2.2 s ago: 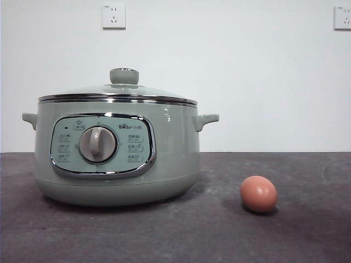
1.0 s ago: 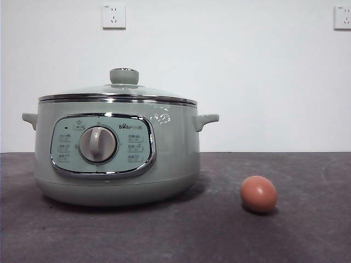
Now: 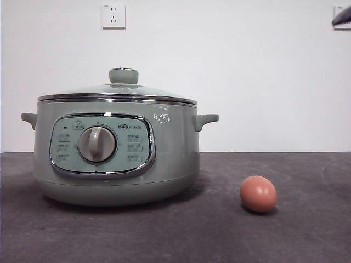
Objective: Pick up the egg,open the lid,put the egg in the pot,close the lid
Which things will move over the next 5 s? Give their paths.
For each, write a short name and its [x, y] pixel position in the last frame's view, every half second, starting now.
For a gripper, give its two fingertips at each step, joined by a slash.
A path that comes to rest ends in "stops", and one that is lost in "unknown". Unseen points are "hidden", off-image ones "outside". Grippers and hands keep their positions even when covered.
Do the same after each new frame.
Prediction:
brown egg: [258, 194] [258, 194] [258, 194] [265, 173] [284, 115] [298, 78] [299, 79] [289, 71] [214, 26] [138, 86] hidden
glass pot lid with knob: [118, 91] [118, 91] [118, 91] [118, 91] [118, 91] [118, 91] [119, 90] [117, 77] hidden hidden hidden
left gripper: outside outside outside outside outside [98, 48]/[128, 34] [110, 82]/[141, 79] [109, 64]/[135, 64] outside outside outside
right gripper: [296, 0]/[332, 24] [258, 61]/[301, 87] [239, 174]/[283, 176] [247, 177]/[283, 175] [264, 116]/[304, 118] [278, 78]/[320, 85] [280, 79]/[321, 84] [270, 71]/[310, 77] [199, 20]/[226, 38] [125, 84]/[150, 89] [113, 130]/[139, 133]

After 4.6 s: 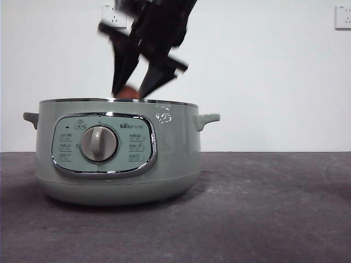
glass pot lid with knob: hidden hidden hidden [71, 27] [93, 56] [118, 83] [123, 91] stops
left gripper: outside outside outside [71, 0]/[97, 5] [91, 32]/[117, 37] [112, 71]/[139, 72] [115, 83]/[141, 83] [107, 54]/[138, 49] [100, 28]/[135, 19] outside outside
right gripper: [114, 96]/[140, 99] [113, 136]/[138, 138] [126, 110]/[157, 112] outside outside outside outside outside outside outside outside

